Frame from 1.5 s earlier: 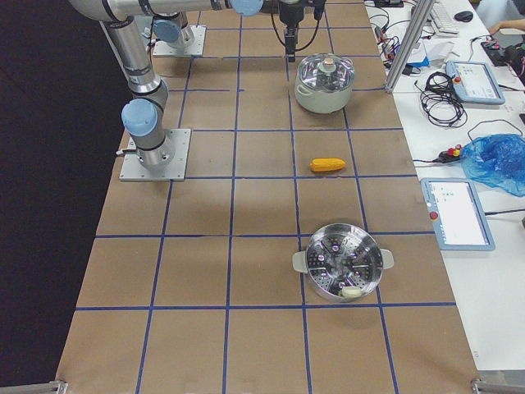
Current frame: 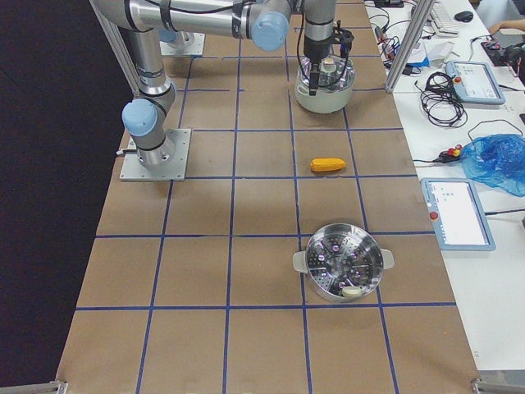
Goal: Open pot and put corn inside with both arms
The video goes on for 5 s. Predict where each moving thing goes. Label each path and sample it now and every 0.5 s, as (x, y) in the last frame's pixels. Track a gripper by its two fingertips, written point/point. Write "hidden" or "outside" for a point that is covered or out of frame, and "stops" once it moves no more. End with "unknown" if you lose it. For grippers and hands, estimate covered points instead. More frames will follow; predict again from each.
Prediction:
yellow corn cob: (327, 165) (327, 165) (327, 165) (327, 165) (327, 165) (327, 165) (333, 137) (335, 85) (328, 68) (326, 77) (324, 80)
glass pot lid: (326, 71) (326, 71) (326, 71) (326, 71) (326, 69) (326, 66) (324, 48) (316, 35) (314, 41) stops
left gripper: (313, 95)/(312, 85) (320, 125)/(319, 115) (327, 154)/(326, 145) (328, 161)/(327, 153) (327, 165)/(327, 157) (327, 169)/(326, 160) (331, 144)/(330, 135) (332, 93)/(332, 84) (326, 75)/(326, 68) (325, 83)/(324, 76) (316, 79)/(316, 73)
right gripper: outside outside (337, 57)/(334, 50) (333, 66)/(330, 59) (332, 64)/(329, 58) (331, 60)/(329, 55) (330, 41)/(328, 36) outside outside outside outside

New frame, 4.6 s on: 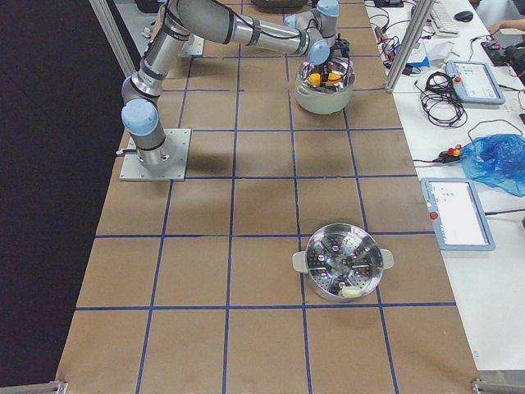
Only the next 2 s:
left gripper: (324, 85)/(323, 78) (314, 78)/(313, 71) (304, 71)/(303, 63) (294, 65)/(293, 57) (288, 63)/(287, 55)

